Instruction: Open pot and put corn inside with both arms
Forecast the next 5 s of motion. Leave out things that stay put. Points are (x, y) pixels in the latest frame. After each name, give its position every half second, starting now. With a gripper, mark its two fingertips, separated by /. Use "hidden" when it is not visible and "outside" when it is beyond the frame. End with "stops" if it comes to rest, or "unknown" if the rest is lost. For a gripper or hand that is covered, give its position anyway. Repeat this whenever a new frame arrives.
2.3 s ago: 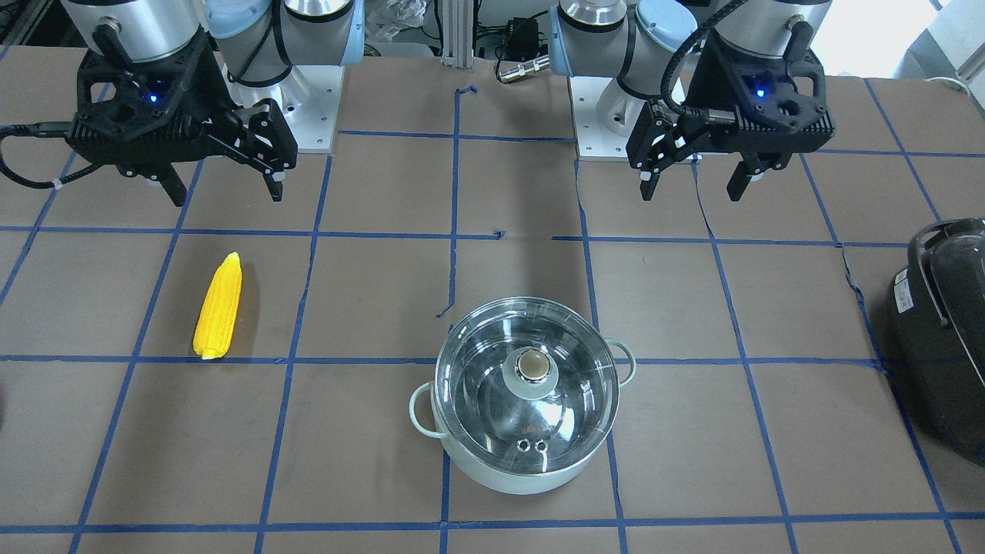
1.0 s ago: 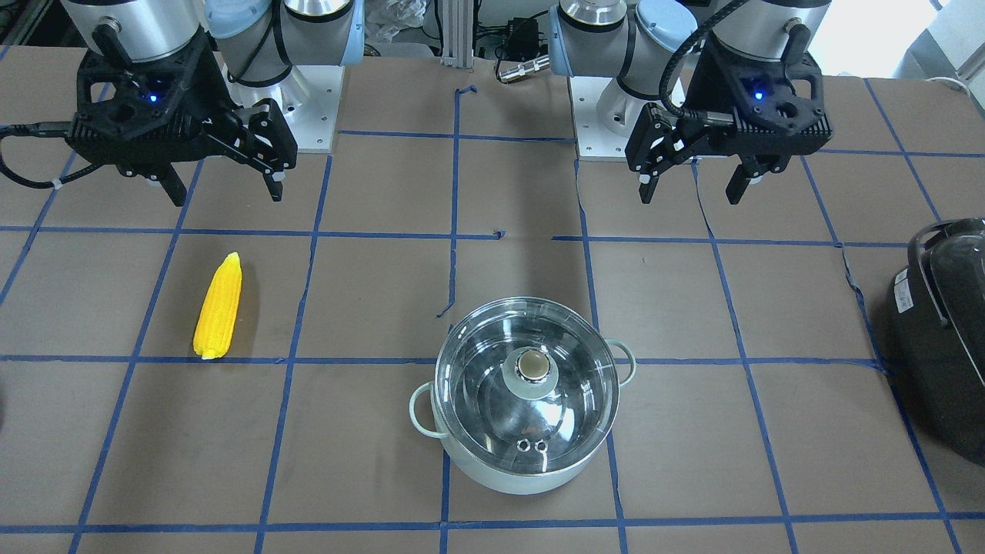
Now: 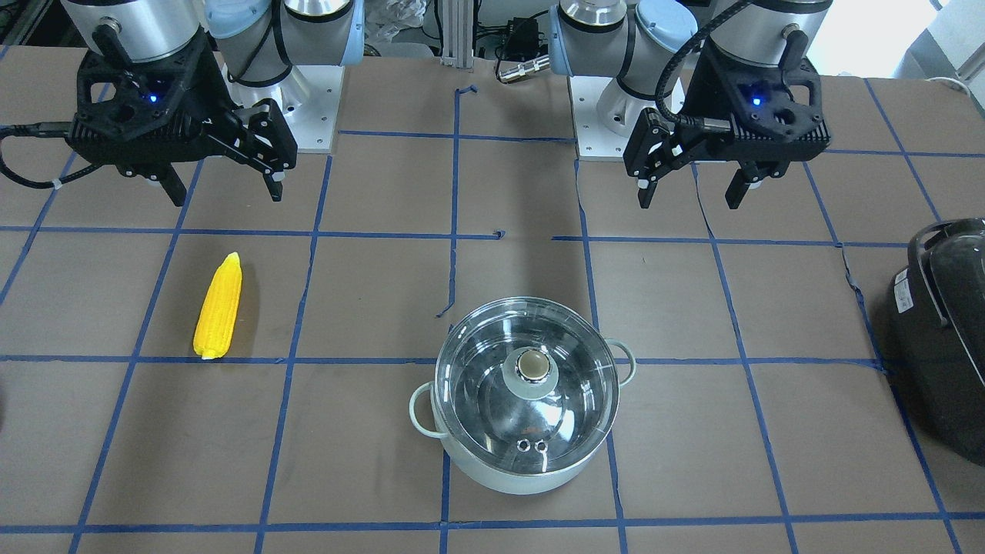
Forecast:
glass pot lid: (526, 383) (526, 383) (526, 383) (526, 383) (526, 383) (526, 383) (556, 371) (589, 358) (624, 347) (684, 362) (744, 377)
robot's left gripper: (724, 205)/(644, 205) (673, 249)/(591, 249) (606, 317)/(531, 317) (576, 362)/(508, 365) (564, 367)/(498, 373) (550, 370)/(502, 374) (544, 371)/(508, 373) (556, 353)/(518, 355) (650, 330)/(611, 328) (766, 324)/(730, 317) (803, 368)/(771, 362)

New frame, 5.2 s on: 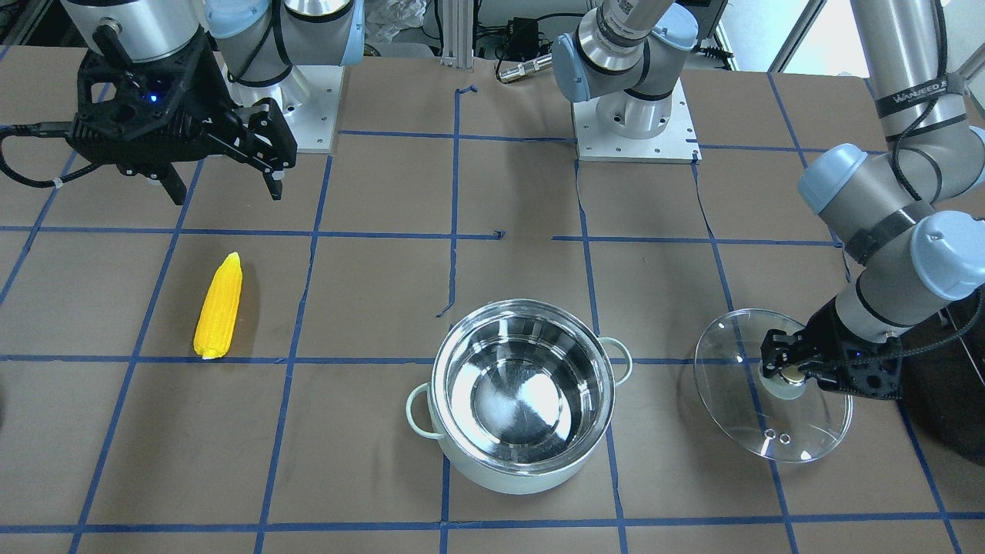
robot's left gripper: (798, 377)/(766, 373) (790, 378)/(760, 375) (789, 376)/(760, 375) (793, 377)/(760, 377) (799, 367)/(755, 368) (798, 320)/(743, 322) (741, 239)/(672, 243) (696, 204)/(623, 205) (693, 191)/(619, 191) stops
robot's right gripper: (276, 195)/(188, 199) (277, 197)/(190, 202) (276, 232)/(194, 235) (210, 287)/(137, 284) (188, 301)/(122, 299) (193, 294)/(137, 290) (225, 308)/(169, 307) (248, 325)/(192, 327) (243, 326)/(199, 328) (230, 329)/(202, 331) (213, 338)/(183, 340)

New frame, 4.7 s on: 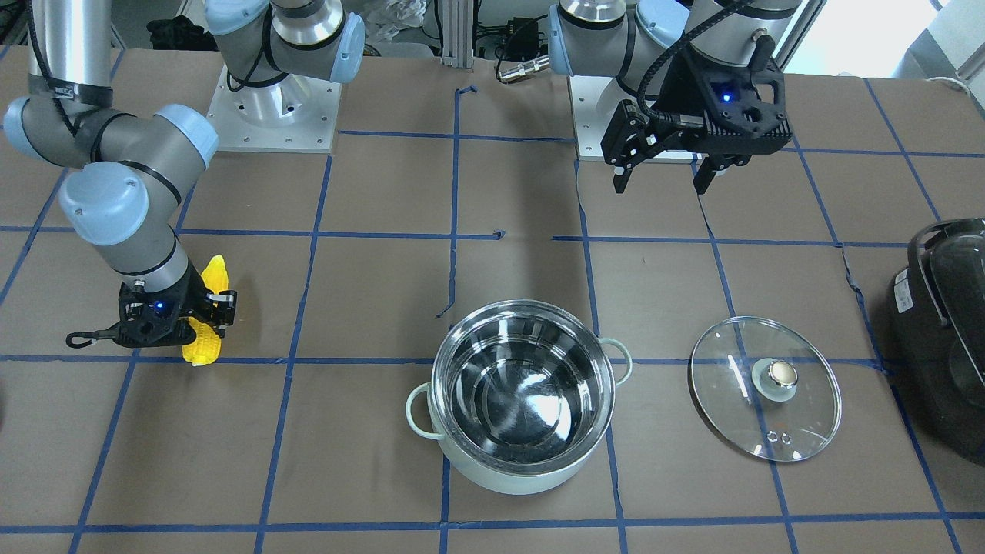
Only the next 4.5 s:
yellow corn cob: (208, 312) (216, 316) (325, 321) (439, 327) (495, 342) (523, 358) (518, 378) (513, 397) stops
robot's right gripper: (222, 332)/(194, 334) (224, 340)/(193, 342) (325, 341)/(299, 339) (456, 356)/(430, 353) (530, 369)/(505, 371) (538, 375)/(511, 378) (551, 367)/(486, 376) (462, 326)/(390, 326) (330, 237)/(249, 232) (270, 193)/(183, 191)

